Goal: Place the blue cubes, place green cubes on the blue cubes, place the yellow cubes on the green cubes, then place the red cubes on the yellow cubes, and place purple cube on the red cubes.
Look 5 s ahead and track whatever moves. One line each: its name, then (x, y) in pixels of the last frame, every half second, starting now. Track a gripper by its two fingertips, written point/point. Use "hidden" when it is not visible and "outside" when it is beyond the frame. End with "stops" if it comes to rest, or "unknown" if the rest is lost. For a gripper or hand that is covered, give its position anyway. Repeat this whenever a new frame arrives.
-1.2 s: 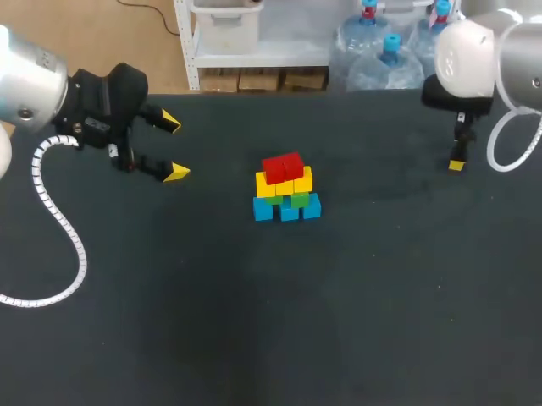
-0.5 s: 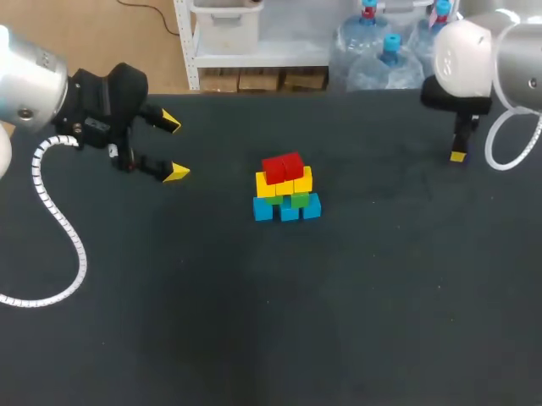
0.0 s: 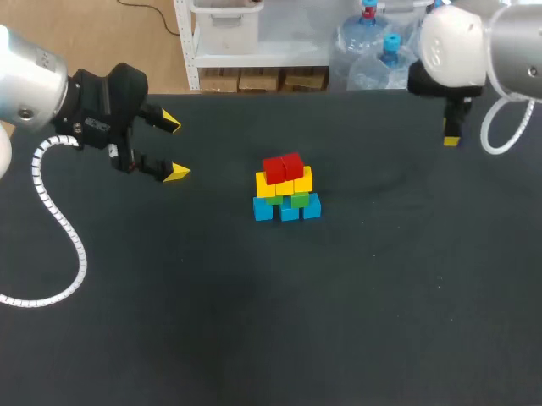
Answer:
purple cube: (453, 137) (424, 118) (387, 109) (370, 109) (362, 109) (344, 108) (324, 108) (306, 118) (290, 136) (282, 139) (278, 138)
robot's right gripper: (451, 143)/(450, 133) (421, 125)/(420, 113) (386, 118)/(381, 104) (362, 118)/(355, 103) (362, 120)/(356, 105) (361, 118)/(354, 103) (330, 114)/(320, 100) (309, 128)/(298, 116) (291, 147)/(282, 136) (287, 148)/(278, 138) (282, 148)/(273, 138)

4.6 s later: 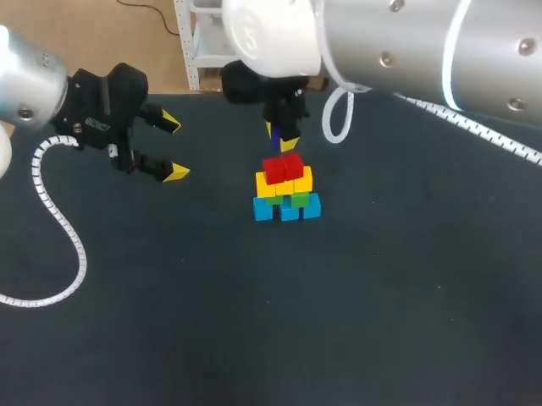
purple cube: (281, 139) (278, 138) (277, 136) (276, 138) (277, 142) (278, 144) (281, 147) (284, 150) (285, 157) stops
robot's right gripper: (286, 148)/(277, 137) (281, 148)/(273, 138) (281, 148)/(273, 138) (280, 147)/(271, 138) (279, 152)/(271, 142) (281, 143)/(274, 134) (284, 145)/(277, 135) (287, 160)/(280, 149) (288, 167)/(281, 156) (287, 173)/(279, 162) (287, 169)/(279, 157)

